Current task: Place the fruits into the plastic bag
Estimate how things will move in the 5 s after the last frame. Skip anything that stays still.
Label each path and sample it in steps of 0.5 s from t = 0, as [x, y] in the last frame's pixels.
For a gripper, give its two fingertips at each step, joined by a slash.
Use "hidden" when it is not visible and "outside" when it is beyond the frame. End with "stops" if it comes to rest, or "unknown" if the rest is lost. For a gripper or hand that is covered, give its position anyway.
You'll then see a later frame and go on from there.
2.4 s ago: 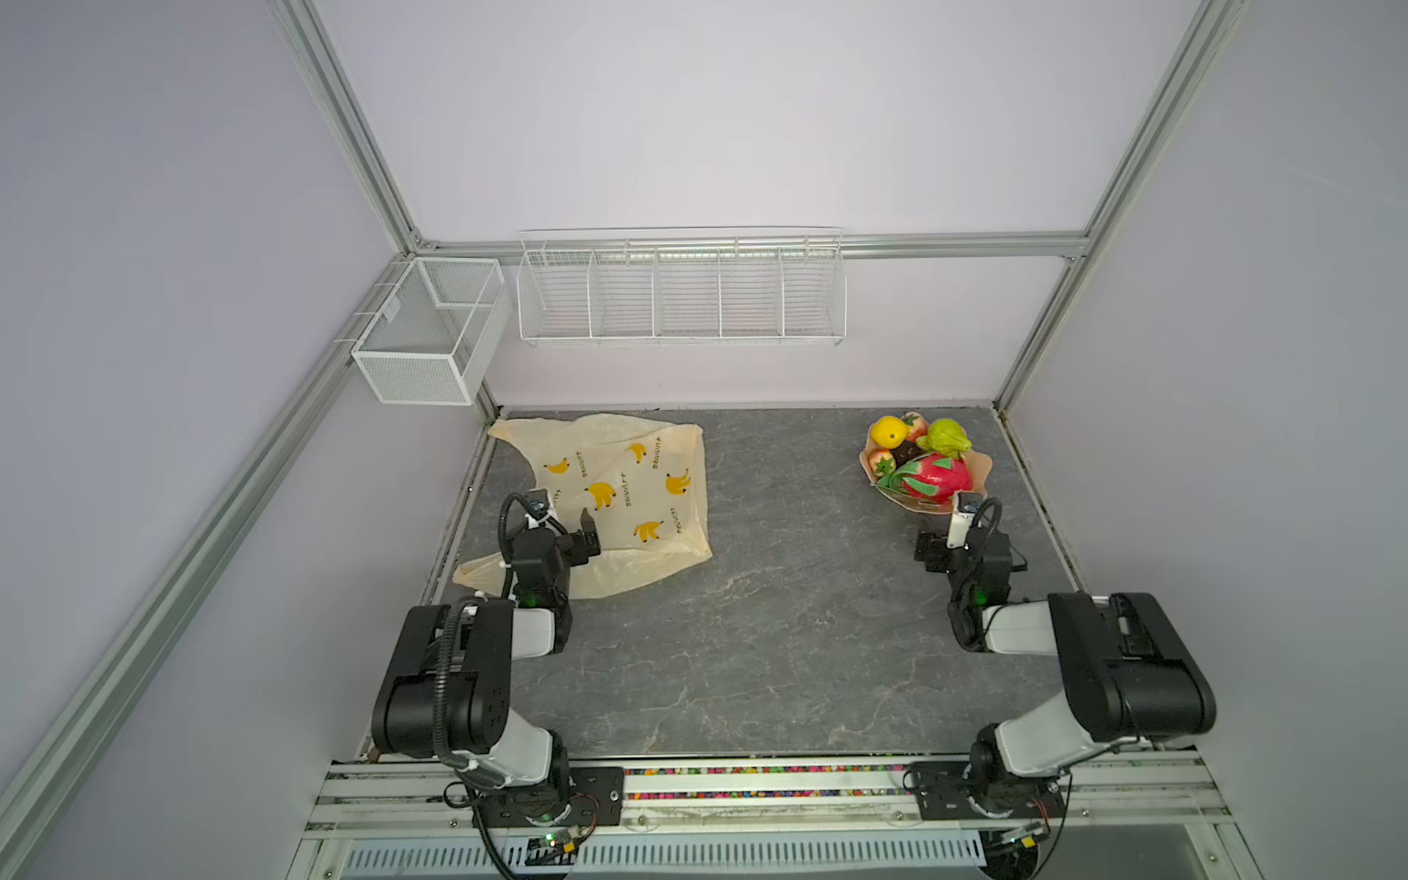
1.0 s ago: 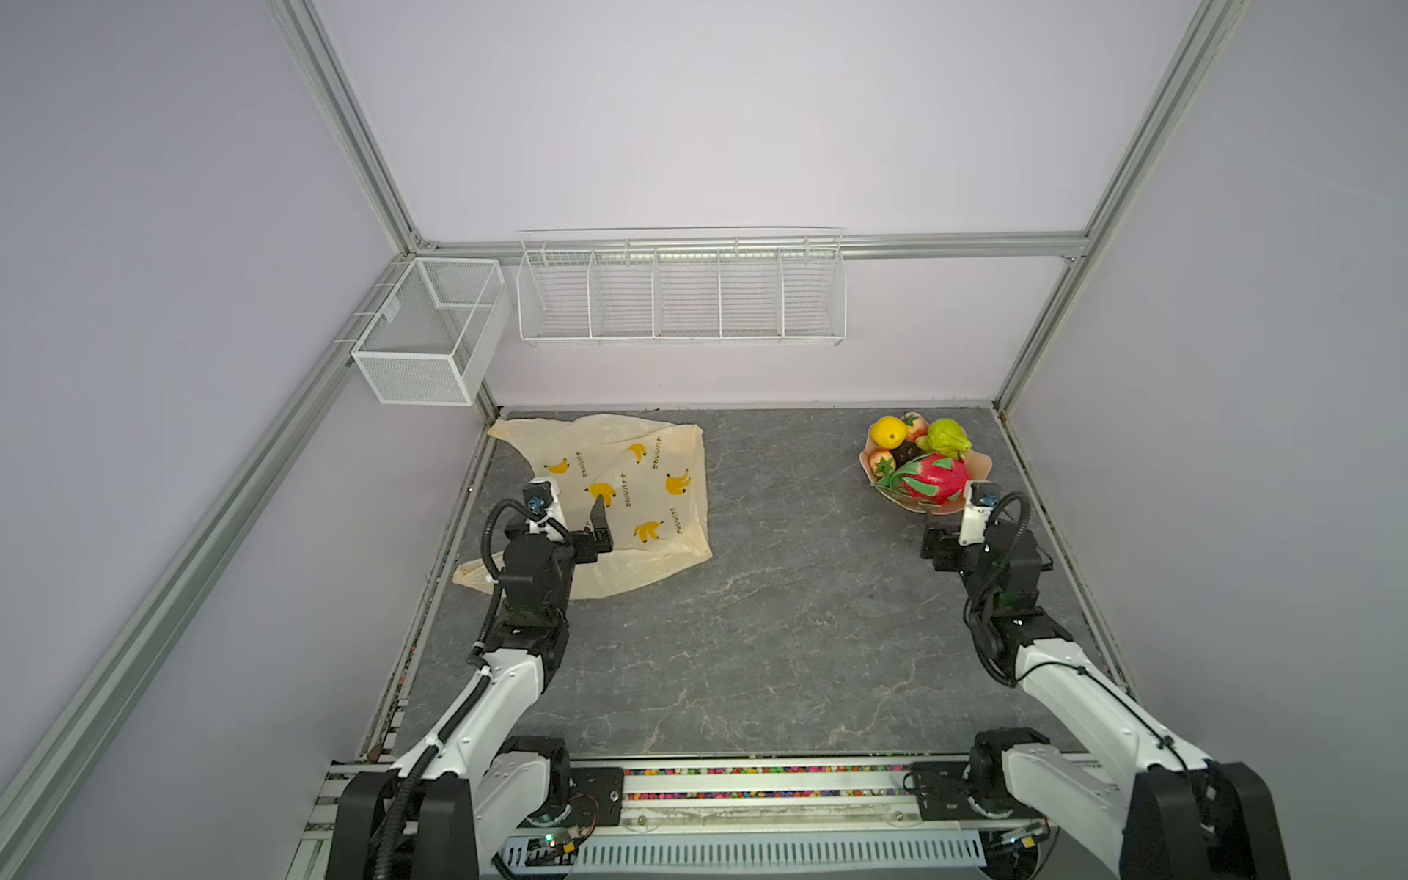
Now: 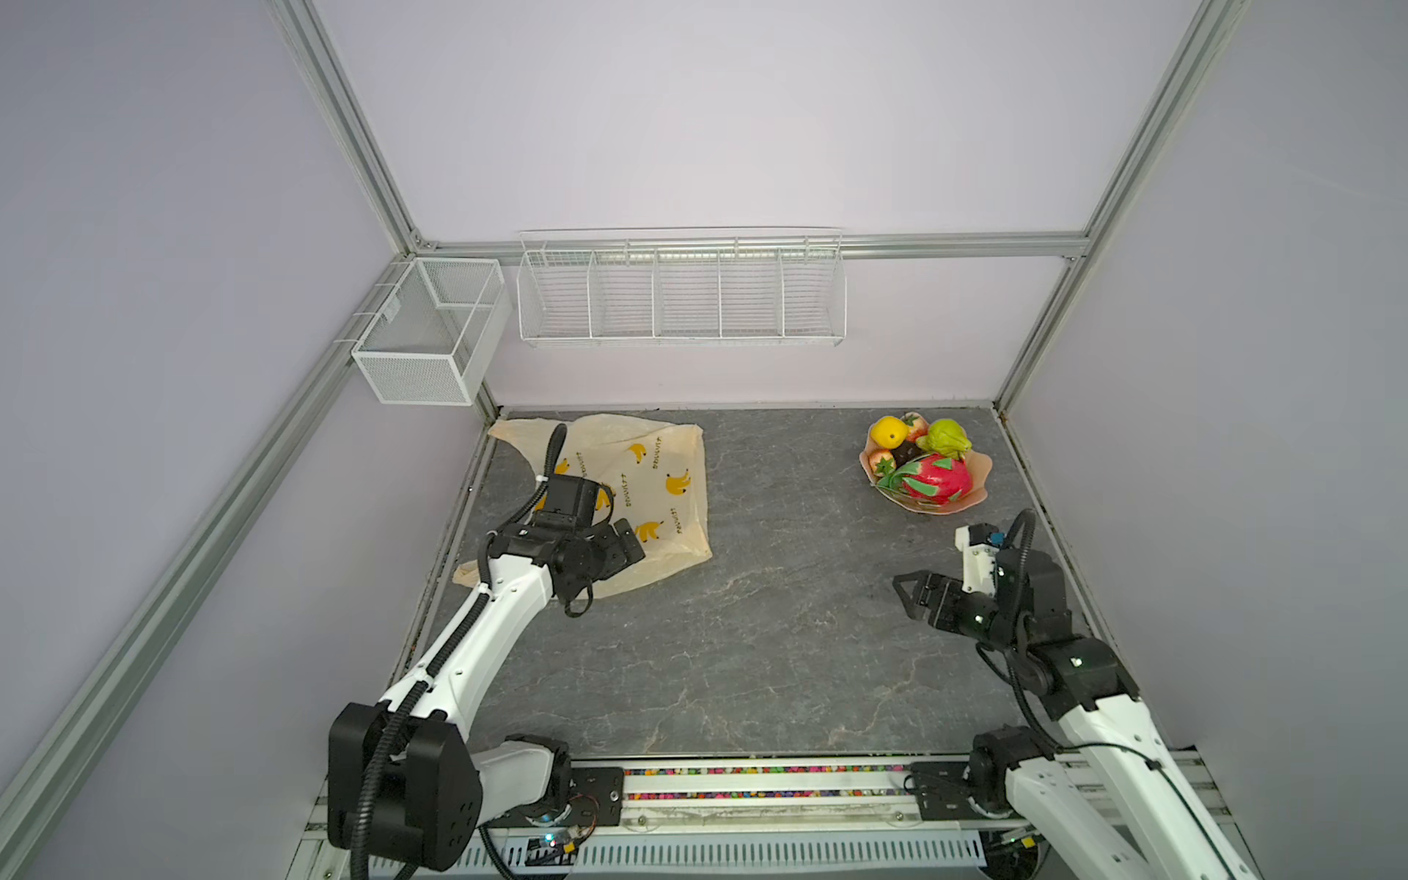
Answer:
banana-print plastic bag: [609, 504] [609, 504] [647, 512] [709, 526] [752, 528] [752, 528] [752, 528] [752, 528] [744, 526] [721, 521] [699, 515]
robot's left gripper: [586, 579]/[634, 550] [593, 581]/[618, 537] [632, 553]/[634, 549] [738, 570]/[738, 570] [758, 505]/[784, 473] [667, 496]/[702, 526] [671, 530]/[679, 574] [687, 532]/[688, 572] [705, 565]/[704, 572] [707, 497]/[707, 497] [665, 499]/[665, 499]
robot's right gripper: [895, 580]/[936, 592] [872, 579]/[913, 586] [865, 577]/[905, 581] [866, 577]/[909, 582] [896, 571]/[943, 576] [905, 594]/[953, 601] [900, 587]/[946, 594] [911, 599]/[958, 606] [916, 606]/[963, 612] [908, 598]/[953, 607] [849, 566]/[887, 573]

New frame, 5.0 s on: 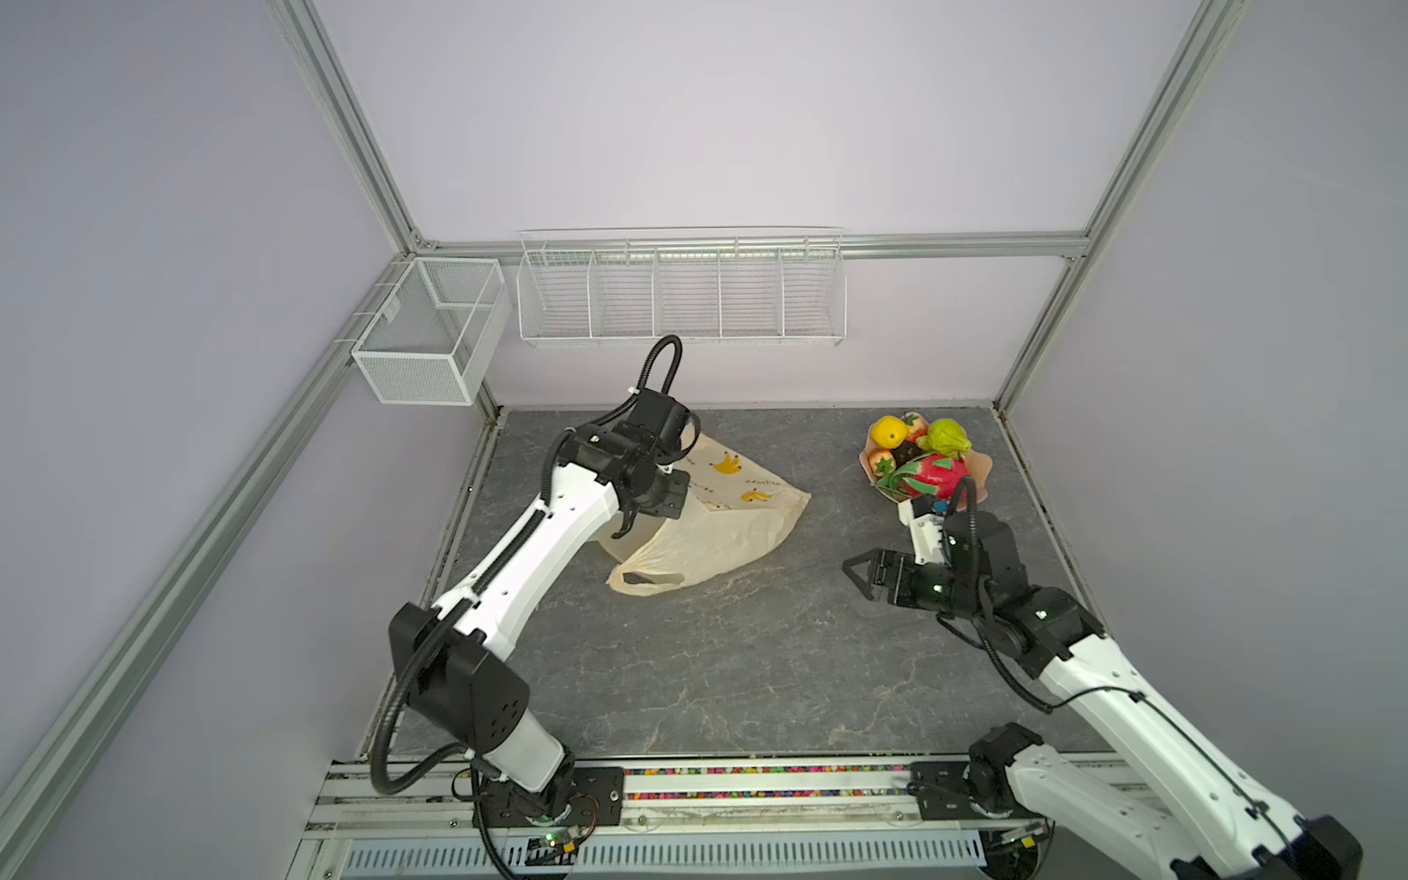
banana-print plastic bag: [697, 515] [629, 581] [675, 555] [674, 552] [671, 554] [664, 565] [656, 574] [641, 564] [633, 559] stops
robot's left gripper: [661, 499]/[661, 499] [666, 514]/[666, 514] [712, 489]/[712, 489] [707, 485]/[707, 485] [711, 488]/[711, 488] [713, 511]/[713, 511] [689, 547]/[713, 543] [667, 609]/[703, 609] [661, 613]/[694, 617] [646, 627]/[669, 633] [649, 628]/[649, 628]
robot's right gripper: [844, 566]/[882, 573] [808, 552]/[844, 554] [852, 578]/[883, 582] [793, 621]/[828, 626] [740, 584]/[781, 593] [752, 554]/[791, 557] [767, 563]/[780, 564] stops

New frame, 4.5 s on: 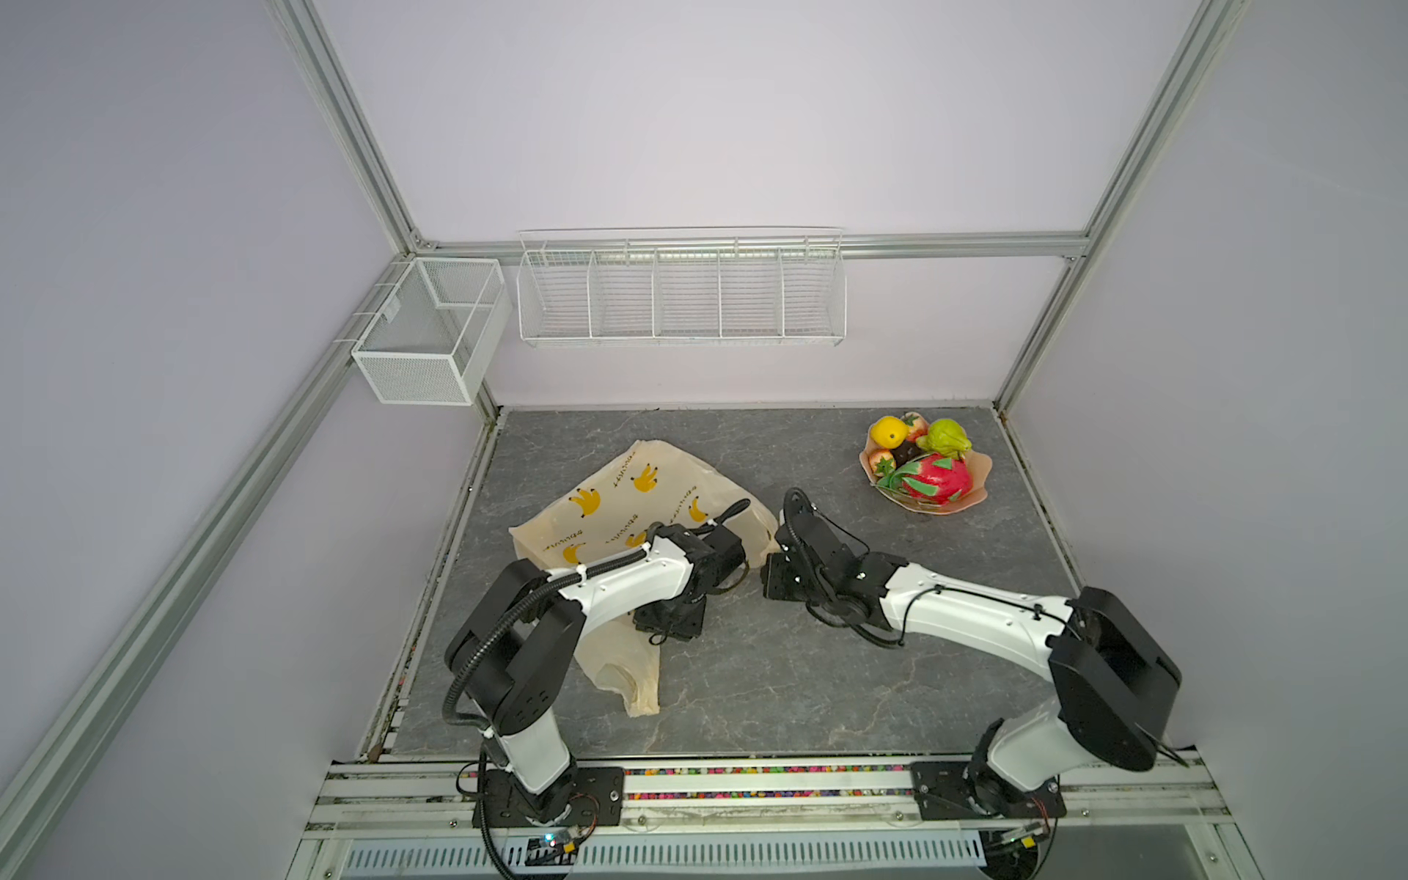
banana-print plastic bag: [629, 557] [627, 557] [640, 554] [668, 568] [664, 564] [657, 570] [651, 576] [655, 573] stops
robot's left gripper: [646, 627]/[669, 633] [649, 628]/[649, 628] [654, 583]/[654, 583] [652, 561]/[652, 561] [670, 539]/[670, 539] [680, 554]/[680, 554] [673, 540]/[673, 540] [681, 531]/[682, 531] [686, 524]/[686, 524] [688, 514]/[688, 514] [689, 512]/[689, 512]
robot's right gripper: [761, 573]/[769, 574] [766, 569]/[774, 570] [777, 555]/[786, 556] [762, 540]/[799, 547] [729, 589]/[746, 595] [686, 509]/[710, 530] [716, 521]/[755, 539] [839, 486]/[886, 502] [922, 431]/[971, 441] stops

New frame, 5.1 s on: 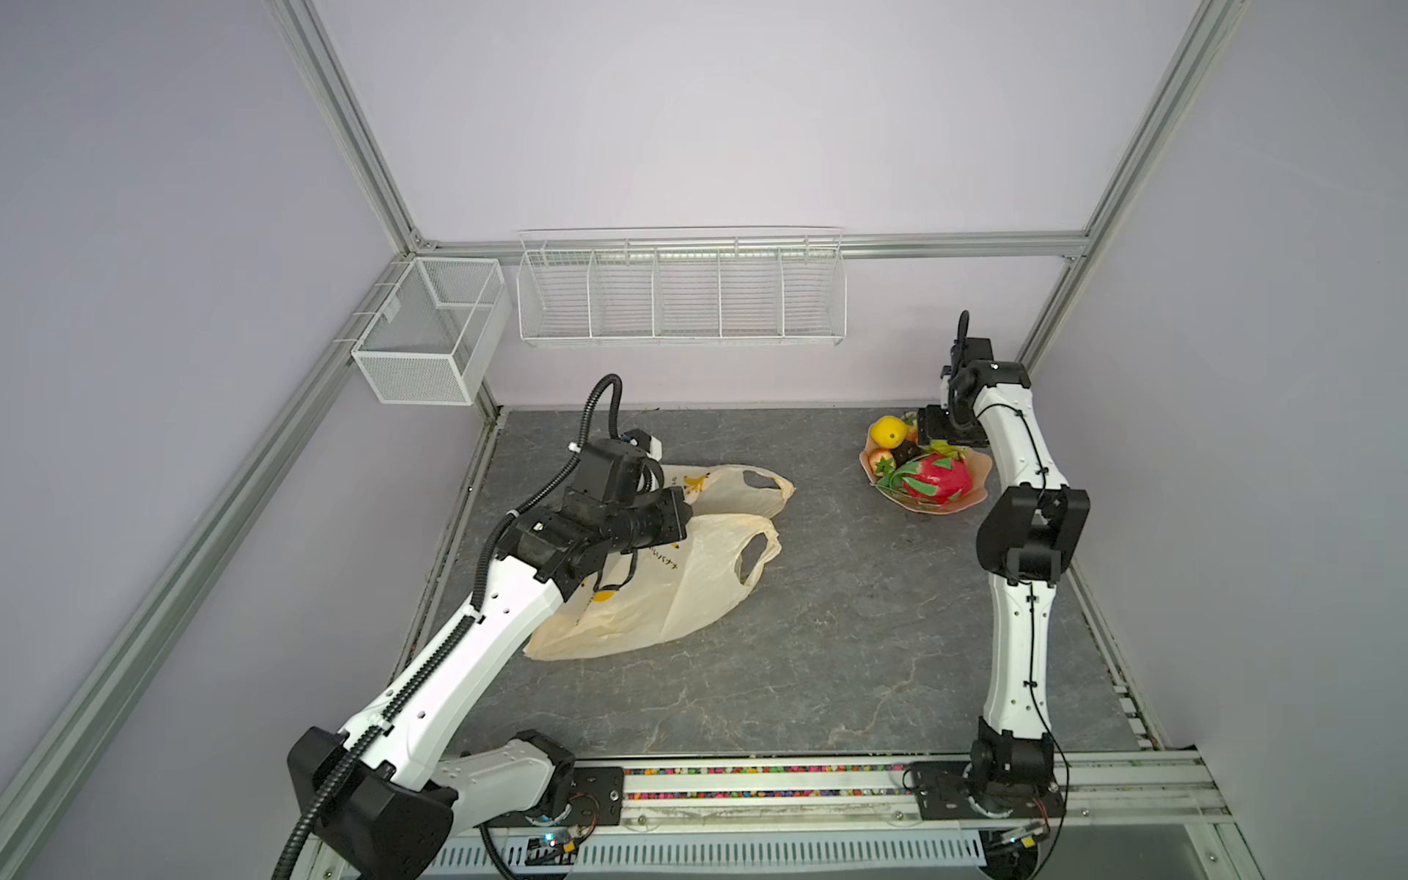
green fruit: [942, 433] [946, 433] hidden [903, 451] [835, 539] [795, 553] [763, 539] hidden hidden hidden hidden
robot's left gripper: [689, 512]/[689, 512] [688, 514]/[688, 514] [689, 514]/[689, 514] [692, 516]/[692, 516] [694, 518]/[694, 518] [693, 527]/[693, 527] [697, 533]/[697, 533] [701, 530]/[701, 530] [713, 525]/[713, 525] [708, 541]/[709, 541] [692, 554]/[692, 554]
robot's right gripper: [922, 442]/[962, 443] [933, 438]/[960, 439] [943, 388]/[971, 396] [895, 432]/[909, 450] [820, 541]/[833, 559] [780, 550]/[794, 567] [722, 533]/[732, 550] [651, 561]/[662, 577] [627, 569]/[637, 586] [622, 578]/[638, 596] [621, 571]/[653, 597]

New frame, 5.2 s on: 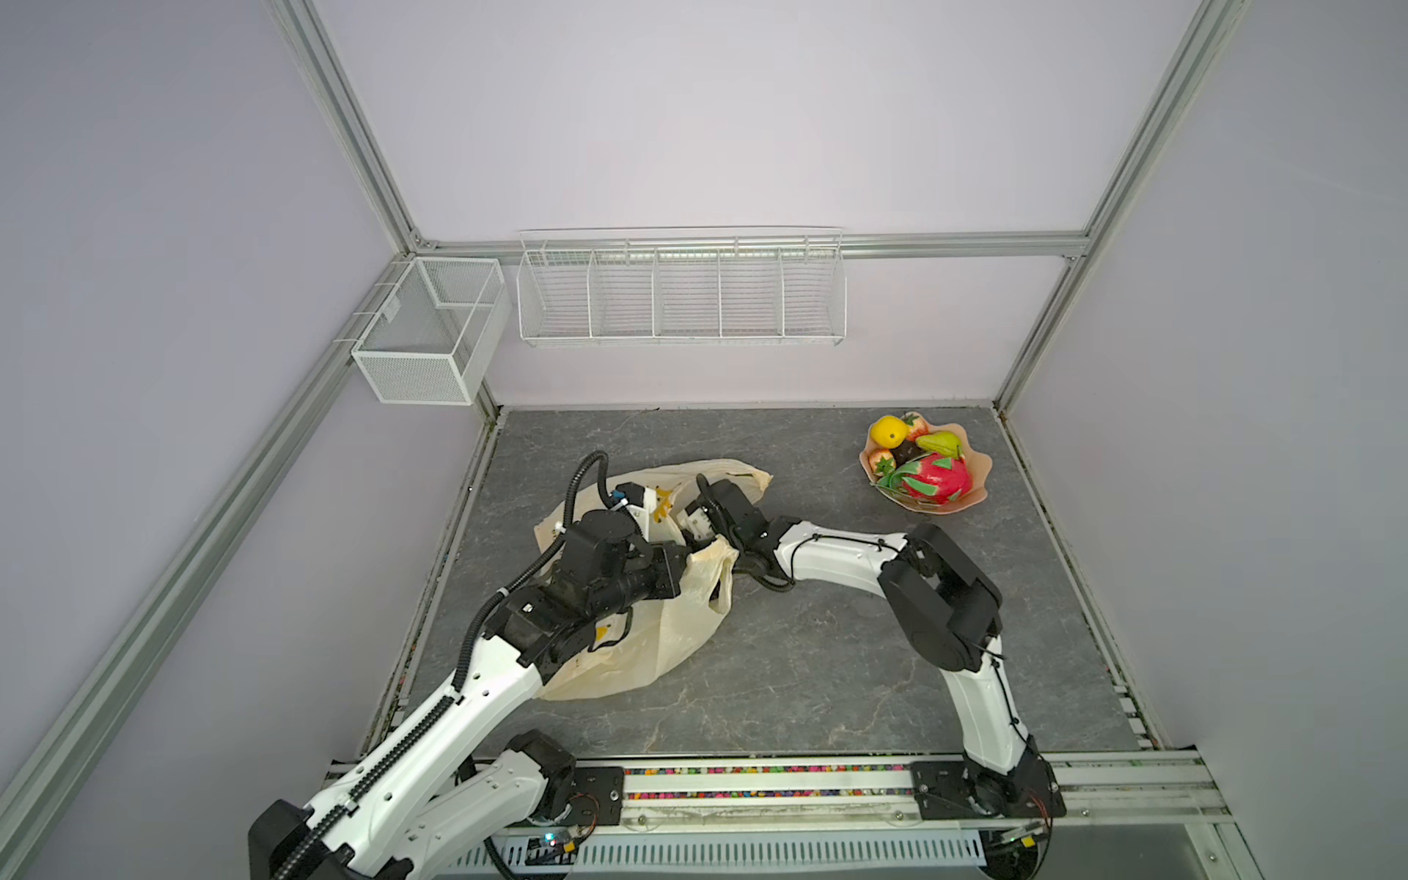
robot's right gripper: [635, 568]/[670, 591] [687, 567]/[726, 584] [739, 547]/[780, 562] [811, 529]/[855, 545] [880, 513]/[928, 534] [901, 460]/[946, 481] [888, 418]/[927, 434] [877, 424]/[915, 443] [875, 428]/[908, 446] [882, 432]/[902, 443] [888, 425]/[908, 437]

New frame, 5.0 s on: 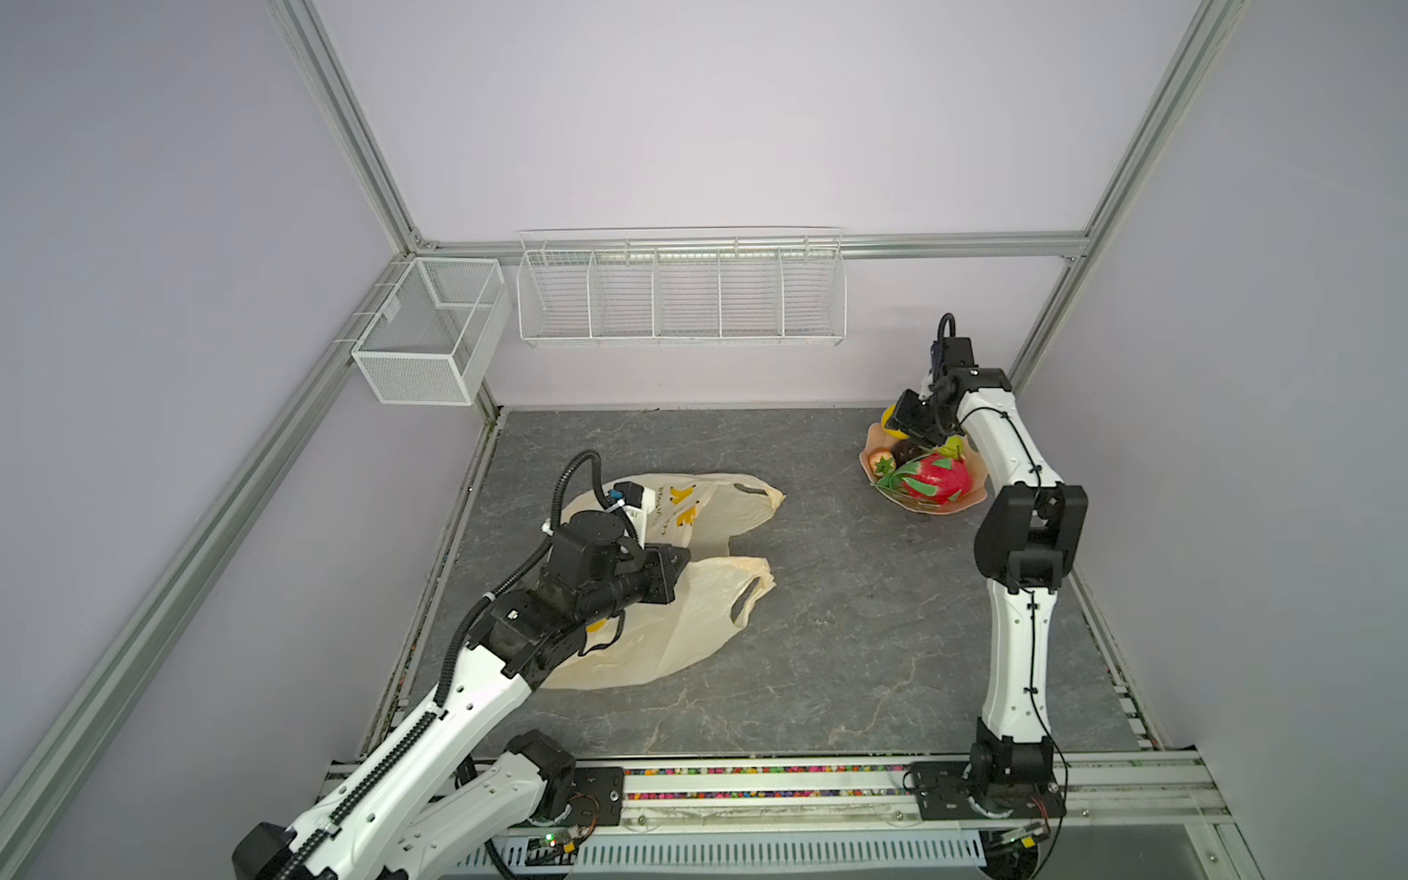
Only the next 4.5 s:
round yellow-orange fruit: [898, 420] [897, 425] [862, 488] [814, 529] [756, 539] [715, 541] hidden hidden hidden hidden
robot's right gripper: [888, 425]/[908, 437] [893, 409]/[912, 422] [843, 511]/[856, 523] [816, 531]/[825, 543] [742, 545]/[752, 556] [689, 550]/[698, 562] [644, 560]/[653, 572] [626, 568]/[636, 582] [628, 569]/[651, 595] [665, 566]/[691, 591]

